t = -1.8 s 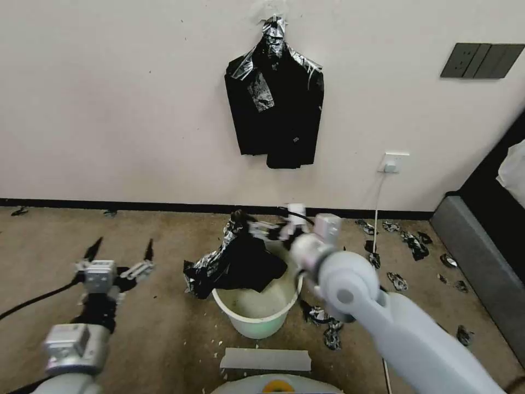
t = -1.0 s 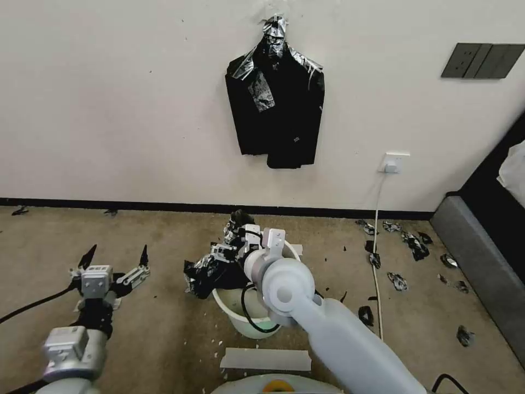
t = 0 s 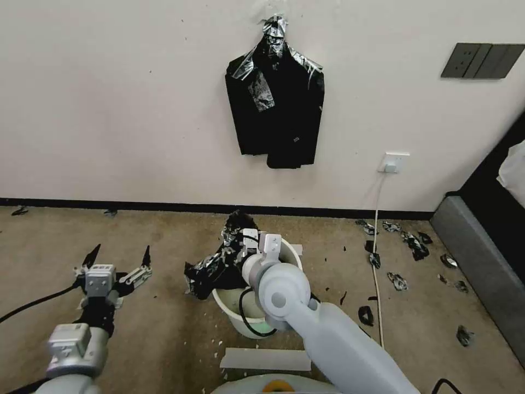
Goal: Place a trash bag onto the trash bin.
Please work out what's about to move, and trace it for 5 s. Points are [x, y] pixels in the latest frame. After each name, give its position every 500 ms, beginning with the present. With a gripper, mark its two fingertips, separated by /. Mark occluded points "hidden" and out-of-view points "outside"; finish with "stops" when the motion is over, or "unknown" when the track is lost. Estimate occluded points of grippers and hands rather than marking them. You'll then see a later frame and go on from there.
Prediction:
black trash bag: [234, 259] [233, 260] [232, 261] [232, 261] [232, 260] [233, 259] [233, 258] [234, 257] [233, 256] [229, 248] [227, 245]
pale green trash bin: [257, 285] [257, 285] [257, 285] [257, 285] [257, 285] [256, 284] [255, 284] [254, 283] [252, 279] [243, 268] [232, 269]
robot's left gripper: [101, 248]/[149, 249] [114, 248]/[159, 250] [165, 248]/[197, 250] [194, 244]/[219, 247] [206, 244]/[228, 250] [216, 249]/[236, 256] [214, 253]/[233, 260] [225, 257]/[232, 260] [230, 255]/[231, 256] [219, 247]/[220, 247] [204, 251]/[206, 251]
robot's right gripper: [232, 248]/[223, 247] [229, 251]/[229, 251] [235, 255]/[234, 255] [234, 253]/[234, 253] [235, 252]/[235, 252] [237, 252]/[236, 252] [239, 250]/[238, 250] [242, 250]/[242, 250] [242, 250]/[242, 250] [249, 241]/[249, 241] [259, 232]/[258, 232]

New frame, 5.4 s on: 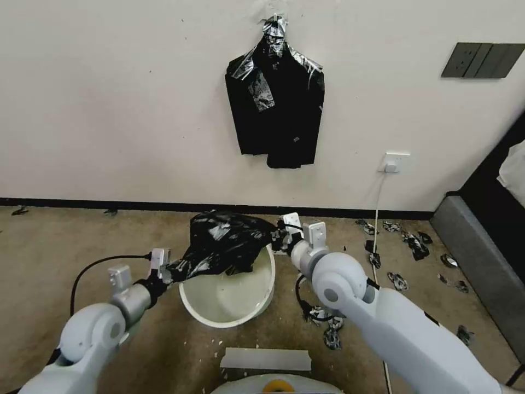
black trash bag: [225, 244] [234, 240] [232, 235] [229, 231] [228, 233] [225, 234] [217, 228] [214, 228] [221, 237] [226, 236] [229, 239]
pale green trash bin: [227, 275] [228, 273] [225, 258] [223, 243] [221, 237] [218, 236] [210, 231] [206, 231] [212, 240] [218, 238] [223, 240]
robot's left gripper: [199, 255]/[201, 255] [195, 244]/[197, 243] [194, 228]/[196, 228] [190, 222]/[191, 221] [185, 217]/[186, 216] [179, 215]/[179, 213] [176, 224]/[178, 222] [171, 231]/[172, 231] [176, 237]/[177, 236] [183, 236]/[184, 235] [187, 237]/[188, 237]
robot's right gripper: [270, 228]/[270, 228] [291, 236]/[291, 236] [293, 253]/[293, 253] [284, 260]/[284, 260] [283, 275]/[283, 275] [282, 284]/[282, 284] [291, 264]/[283, 275] [319, 224]/[294, 243] [270, 220]/[254, 267] [254, 253]/[244, 302] [246, 265]/[241, 291]

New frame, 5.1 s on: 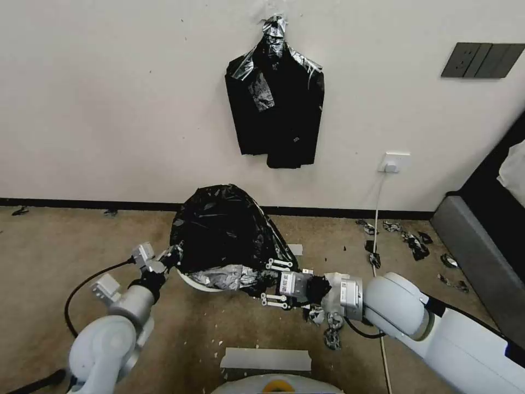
black trash bag: [230, 240] [230, 241] [232, 243] [234, 242] [240, 244] [241, 245] [224, 236] [208, 240] [222, 254] [231, 262] [236, 263]
pale green trash bin: [224, 240] [226, 241] [233, 238] [238, 235] [242, 243] [242, 244] [228, 235] [210, 239] [222, 254] [231, 262] [236, 263]
robot's left gripper: [187, 237]/[188, 236] [188, 238]/[189, 237] [193, 237]/[194, 236] [199, 238]/[199, 237] [203, 243]/[204, 242] [204, 244]/[205, 243] [185, 241]/[186, 240] [170, 244]/[171, 244] [185, 246]/[186, 245] [190, 246]/[192, 246] [197, 247]/[198, 247]
robot's right gripper: [245, 268]/[241, 289] [239, 282]/[239, 282] [232, 312]/[232, 312] [237, 307]/[237, 307] [252, 295]/[252, 295] [266, 290]/[266, 290] [267, 290]/[265, 298] [284, 276]/[277, 303] [298, 172]/[279, 186] [246, 238]/[246, 238] [237, 251]/[237, 251]

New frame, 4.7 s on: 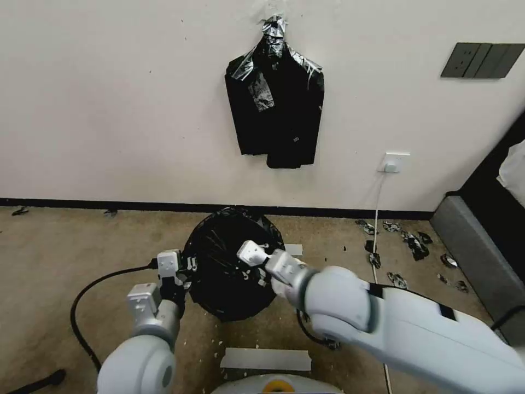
black trash bag: [234, 263] [238, 263] [242, 265] [244, 267] [252, 283] [256, 292] [257, 292] [261, 289] stops
pale green trash bin: [234, 263] [238, 263] [242, 265] [244, 268] [252, 283] [256, 292] [257, 292] [261, 289] stops
robot's left gripper: [193, 247]/[195, 246] [199, 248]/[200, 248] [200, 249]/[202, 248] [199, 254]/[201, 253] [214, 273]/[215, 272] [218, 287]/[220, 286] [217, 286]/[227, 282] [206, 275]/[234, 269] [156, 231]/[193, 230] [159, 236]/[195, 235] [159, 236]/[196, 235]
robot's right gripper: [235, 252]/[235, 252] [236, 250]/[236, 250] [234, 253]/[234, 253] [237, 252]/[237, 252] [253, 220]/[246, 227] [257, 222]/[233, 245] [258, 225]/[229, 255] [259, 226]/[229, 255] [345, 221]/[308, 231] [361, 232]/[323, 239] [360, 231]/[322, 238]

